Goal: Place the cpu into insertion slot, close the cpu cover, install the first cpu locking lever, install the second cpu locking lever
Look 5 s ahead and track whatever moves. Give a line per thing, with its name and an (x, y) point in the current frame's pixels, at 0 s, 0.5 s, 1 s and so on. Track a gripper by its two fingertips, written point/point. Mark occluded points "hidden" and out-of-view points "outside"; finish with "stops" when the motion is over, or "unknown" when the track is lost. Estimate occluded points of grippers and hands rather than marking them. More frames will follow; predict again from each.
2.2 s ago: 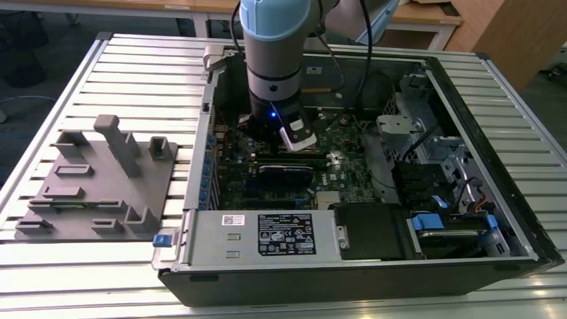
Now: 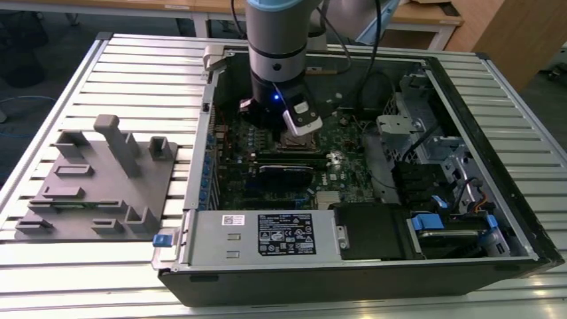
gripper: (278, 144)/(277, 144) (278, 143)/(278, 143) (278, 143)/(278, 143) (278, 140)/(278, 140) (278, 136)/(278, 136) (282, 136)/(282, 136) (286, 137)/(286, 137) (286, 139)/(286, 139) (286, 142)/(286, 142) (286, 145)/(286, 145) (286, 148)/(286, 148)

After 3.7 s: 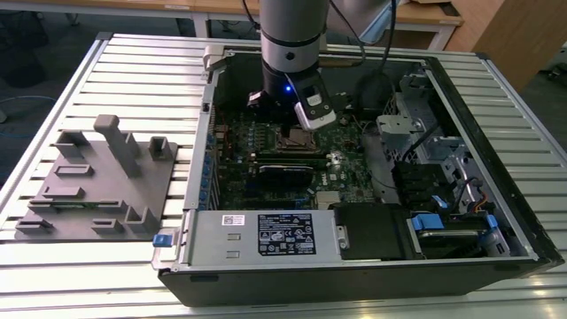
gripper: (286, 140)/(286, 140) (286, 143)/(286, 143) (286, 146)/(286, 146) (285, 149)/(285, 149) (283, 152)/(283, 152) (282, 153)/(282, 153) stops

